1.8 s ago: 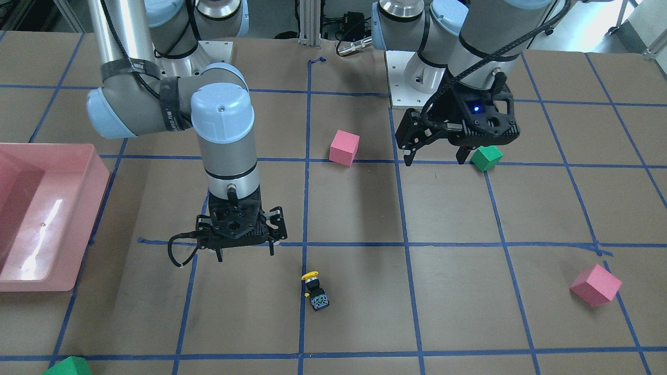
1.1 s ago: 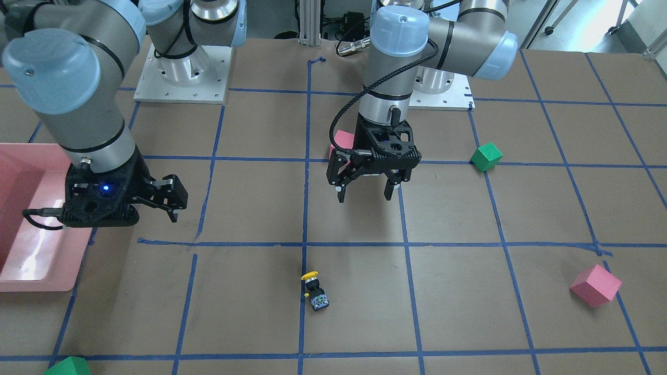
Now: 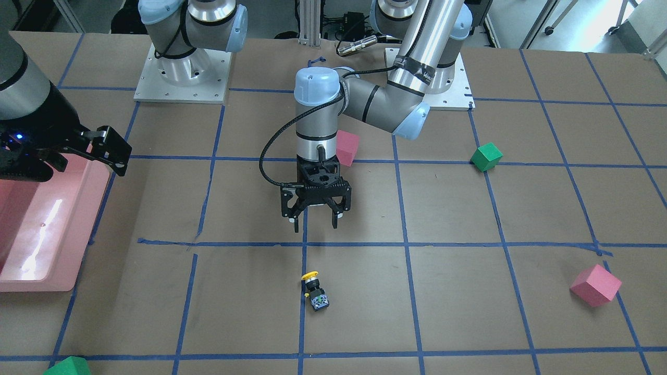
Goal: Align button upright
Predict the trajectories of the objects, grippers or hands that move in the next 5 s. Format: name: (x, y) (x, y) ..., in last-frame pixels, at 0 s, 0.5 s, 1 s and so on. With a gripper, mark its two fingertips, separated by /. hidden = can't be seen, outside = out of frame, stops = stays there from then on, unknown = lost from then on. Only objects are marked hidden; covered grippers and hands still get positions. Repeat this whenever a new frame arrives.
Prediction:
yellow-capped push button: (315, 291) (315, 291) (315, 291) (315, 291) (315, 291) (315, 291) (315, 291) (315, 290) (315, 289) (313, 276) (312, 264)
robot's left gripper: (341, 214)/(308, 219) (332, 234)/(296, 237) (341, 238)/(302, 243) (342, 244)/(304, 248) (341, 255)/(304, 259) (338, 262)/(303, 267) (337, 263)/(306, 268) (331, 266)/(313, 269) (328, 266)/(311, 268) (322, 258)/(305, 259) (326, 242)/(309, 243)
robot's right gripper: (138, 175)/(87, 172) (157, 159)/(106, 160) (168, 153)/(117, 156) (171, 147)/(121, 149) (180, 144)/(129, 148) stops

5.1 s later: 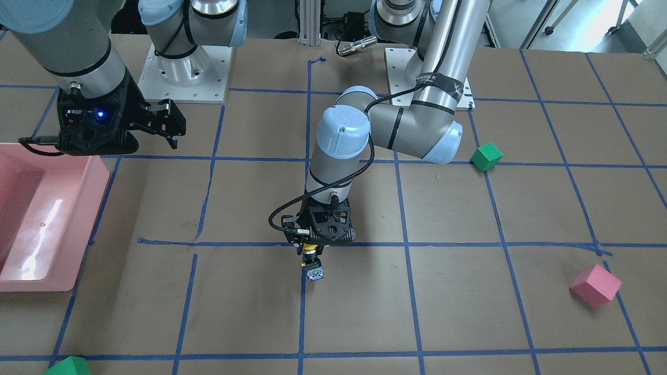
yellow-capped push button: (312, 261) (309, 248) (307, 239) stops
robot's left gripper: (327, 239)/(310, 240) (324, 219)/(308, 221) (321, 214)/(306, 217) (320, 218)/(305, 222) (320, 216)/(305, 220) (330, 216)/(303, 222) (355, 211)/(317, 217) (391, 168)/(347, 172) (435, 139)/(386, 143) (464, 144)/(415, 149) (468, 145)/(418, 148)

